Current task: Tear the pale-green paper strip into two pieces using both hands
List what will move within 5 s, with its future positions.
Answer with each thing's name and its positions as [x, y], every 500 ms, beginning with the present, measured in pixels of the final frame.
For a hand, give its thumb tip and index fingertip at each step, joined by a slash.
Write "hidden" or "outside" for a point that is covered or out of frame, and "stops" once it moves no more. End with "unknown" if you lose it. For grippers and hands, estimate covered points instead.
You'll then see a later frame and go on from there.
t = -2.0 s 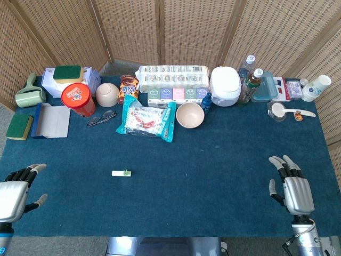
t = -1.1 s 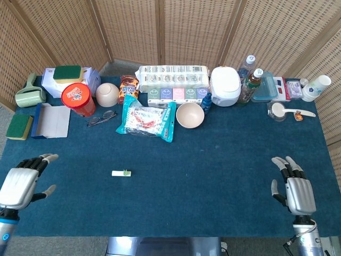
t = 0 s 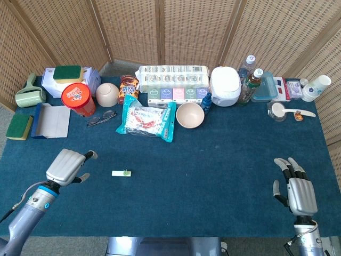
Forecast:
pale-green paper strip: [121, 173] [121, 173] [121, 173] [121, 173] [121, 173] [121, 173] [121, 173] [121, 174] [114, 164] [118, 158] [133, 158]
thin pale-green paper piece: [123, 173] [123, 173] [123, 173] [123, 173] [123, 173] [123, 173] [123, 173] [124, 174] [117, 164] [121, 159] [136, 160]
left hand: [88, 174]/[96, 157] [94, 177]/[99, 164] [103, 177]/[107, 167] [108, 178]/[112, 168] [111, 177]/[115, 168] [113, 177]/[117, 169] [114, 177]/[117, 170] [114, 176]/[116, 171] [107, 166]/[109, 160] [110, 159]/[112, 153] [125, 158]/[128, 153]
right hand: [277, 181]/[274, 159] [277, 181]/[277, 158] [279, 182]/[280, 158] [281, 183]/[283, 159] [284, 183]/[285, 160] [286, 184]/[287, 160] [287, 185]/[289, 161] [288, 185]/[290, 161] [283, 184]/[284, 160] [260, 178]/[257, 159] [232, 173]/[227, 152]

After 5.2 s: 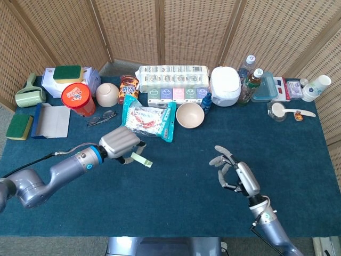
pale-green paper strip: [142, 160] [152, 163] [158, 164] [163, 166] [166, 167] stops
thin pale-green paper piece: [145, 162] [155, 164] [161, 166] [166, 168] [169, 169] stops
left hand: [133, 158]/[137, 154] [143, 160]/[148, 157] [150, 162]/[154, 158] [155, 164]/[159, 159] [158, 165]/[163, 161] stops
right hand: [220, 171]/[215, 147] [210, 165]/[205, 150] [198, 171]/[194, 159] [185, 175]/[183, 162] [178, 176]/[175, 164] [173, 177]/[171, 166] [171, 176]/[170, 167] [173, 175]/[173, 167] stops

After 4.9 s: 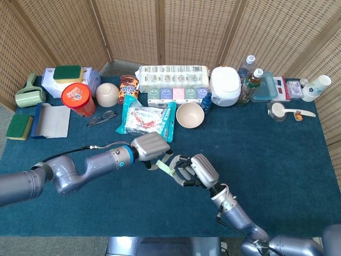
pale-green paper strip: [166, 168] [165, 168] [166, 169] [165, 169] [165, 170] [164, 169] [159, 167] [152, 165] [144, 161] [143, 160] [145, 163]
thin pale-green paper piece: [169, 170] [169, 171] [169, 171] [169, 172] [170, 172] [170, 172] [171, 171] [177, 170] [195, 174] [213, 181] [213, 181]
left hand: [158, 166]/[163, 162] [158, 166]/[163, 162] [158, 166]/[163, 163] [158, 167]/[163, 163] [158, 168]/[162, 163] [157, 168]/[162, 164] [153, 167]/[157, 162] [145, 165]/[149, 160] [137, 160]/[141, 156] [132, 156]/[140, 148] [122, 152]/[134, 137]
right hand: [173, 173]/[171, 169] [172, 174]/[170, 170] [172, 174]/[172, 171] [172, 174]/[172, 172] [171, 174]/[172, 172] [172, 174]/[172, 172] [175, 173]/[175, 171] [180, 171]/[180, 169] [191, 170]/[190, 157] [202, 168]/[201, 137] [209, 164]/[209, 134]

